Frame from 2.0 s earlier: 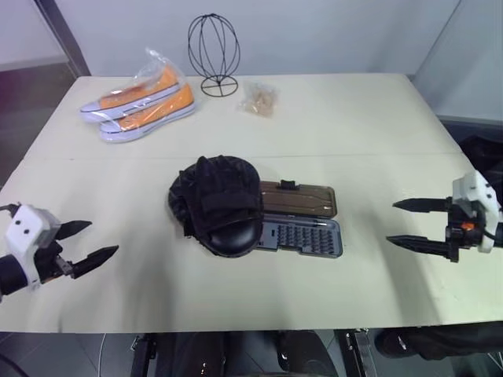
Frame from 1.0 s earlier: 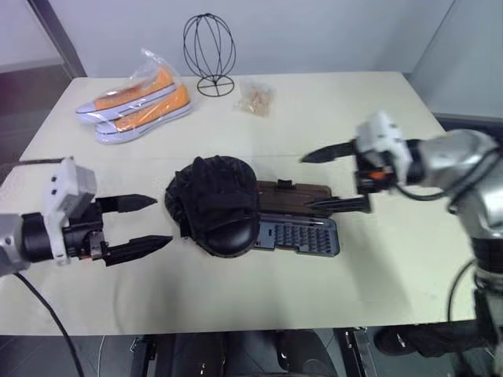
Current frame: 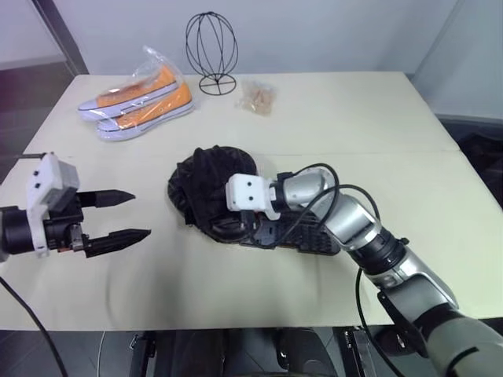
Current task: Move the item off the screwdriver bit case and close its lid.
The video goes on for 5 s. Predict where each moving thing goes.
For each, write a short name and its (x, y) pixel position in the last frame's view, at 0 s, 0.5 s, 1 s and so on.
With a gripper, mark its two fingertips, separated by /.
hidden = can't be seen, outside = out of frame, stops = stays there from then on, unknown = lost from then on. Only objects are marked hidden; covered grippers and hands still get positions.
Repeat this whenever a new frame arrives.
black punching mitt: (215, 194) (226, 195) (346, 179) (425, 202) (434, 206) (435, 204) (426, 201) (417, 197) (421, 199) stops
screwdriver bit case: (288, 218) (288, 218) (287, 217) (284, 215) (284, 215) (286, 216) (280, 214) (263, 212) (255, 227) stops
left gripper: (135, 196)/(151, 232) (146, 192)/(161, 228) (164, 183)/(175, 217) (176, 183)/(185, 217) (184, 189)/(192, 225) (195, 192)/(201, 230) (199, 193)/(204, 233) (193, 196)/(197, 235) (193, 208)/(196, 250) (202, 224)/(204, 258) (213, 244)/(215, 259)
right gripper: (212, 206)/(213, 218) (232, 196)/(233, 203) (353, 140)/(354, 148) (428, 187)/(427, 195) (401, 197)/(395, 209) (306, 163)/(291, 184) (310, 178)/(304, 185) (299, 181)/(299, 185) (280, 183)/(280, 194) (277, 175)/(278, 201) (276, 172)/(276, 201)

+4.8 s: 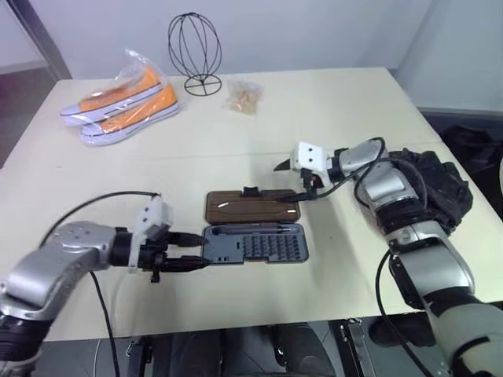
left gripper: (208, 241)/(211, 262) (219, 248)/(220, 254) (223, 250)/(223, 253) (223, 250)/(223, 253) (223, 251)/(223, 253) (223, 251)/(223, 253) (222, 248)/(224, 260) (222, 248)/(224, 260) (222, 253)/(222, 255) stops
right gripper: (273, 170)/(276, 200) (279, 176)/(277, 202) (279, 187)/(279, 198) (279, 190)/(280, 195) (280, 190)/(281, 193) (285, 185)/(286, 189) (283, 176)/(283, 183) (279, 176)/(278, 188) (278, 182)/(277, 197) (276, 185)/(277, 194) (276, 184)/(277, 188)

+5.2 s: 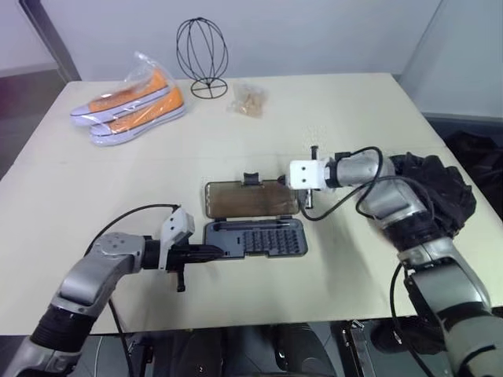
black punching mitt: (421, 199) (421, 199) (421, 199) (425, 200) (426, 200) (426, 200) (433, 210) (431, 207) (431, 207) (430, 206) (424, 203)
screwdriver bit case: (255, 219) (253, 218) (251, 217) (253, 217) (254, 217) (252, 217) (261, 218) (260, 231) (260, 234) (259, 235) (254, 235)
left gripper: (225, 251)/(225, 254) (224, 251)/(224, 254) (218, 244)/(222, 254) (201, 179)/(210, 188) (211, 179)/(212, 182) (222, 181)/(222, 185) (237, 182)/(237, 185) (243, 201)/(242, 204) (258, 205)/(257, 209) (264, 216)/(262, 218) (242, 208)/(239, 217)
right gripper: (277, 179)/(278, 182) (287, 178)/(287, 181) (284, 175)/(284, 178) (287, 176)/(287, 179) (288, 177)/(288, 180) (287, 175)/(288, 179) (330, 167)/(317, 202) (344, 229)/(331, 262) (293, 261)/(291, 270) (252, 255)/(252, 258) (269, 254)/(269, 266)

